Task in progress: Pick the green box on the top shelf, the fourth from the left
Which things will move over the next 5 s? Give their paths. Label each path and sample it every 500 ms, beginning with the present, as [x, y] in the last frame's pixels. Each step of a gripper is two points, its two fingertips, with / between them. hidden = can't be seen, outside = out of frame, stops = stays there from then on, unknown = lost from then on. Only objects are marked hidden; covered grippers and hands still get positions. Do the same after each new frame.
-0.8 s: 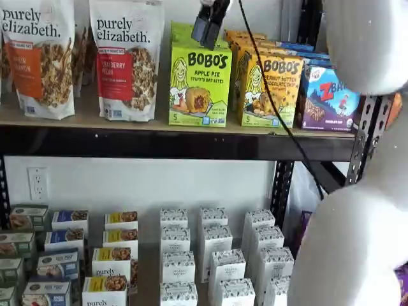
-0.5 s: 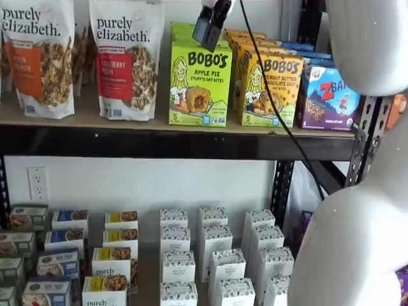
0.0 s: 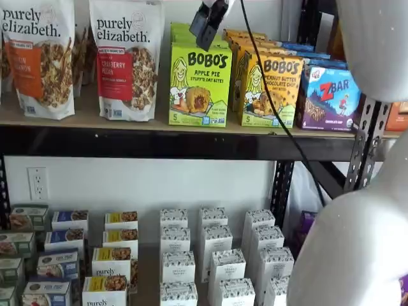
robot gripper: [202, 49]/[194, 33] [201, 51]/[195, 34] [202, 54]/[196, 37] [203, 57]/[197, 40] [204, 61]/[198, 43] [203, 64]/[198, 46] [203, 68]/[198, 48] [204, 71]/[199, 50] [205, 74]/[200, 52] [204, 75]/[201, 54] [203, 75]/[200, 58]

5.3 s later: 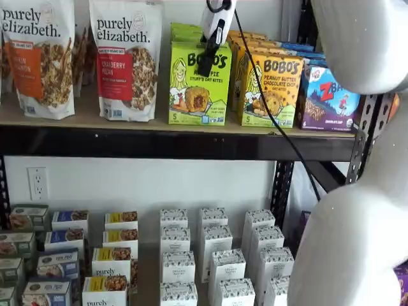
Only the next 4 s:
green Bobo's apple pie box: [200, 84] [199, 82] [199, 81] [202, 79] [208, 75] [215, 70] [221, 71] [227, 80] [231, 89]
robot gripper: [203, 75]/[200, 60] [202, 73]/[200, 59] [202, 71]/[200, 58] [205, 68]/[203, 55] [212, 63]/[209, 51] [219, 60]/[215, 47] [225, 60]/[222, 46] [232, 70]/[229, 56] [237, 79]/[233, 64]

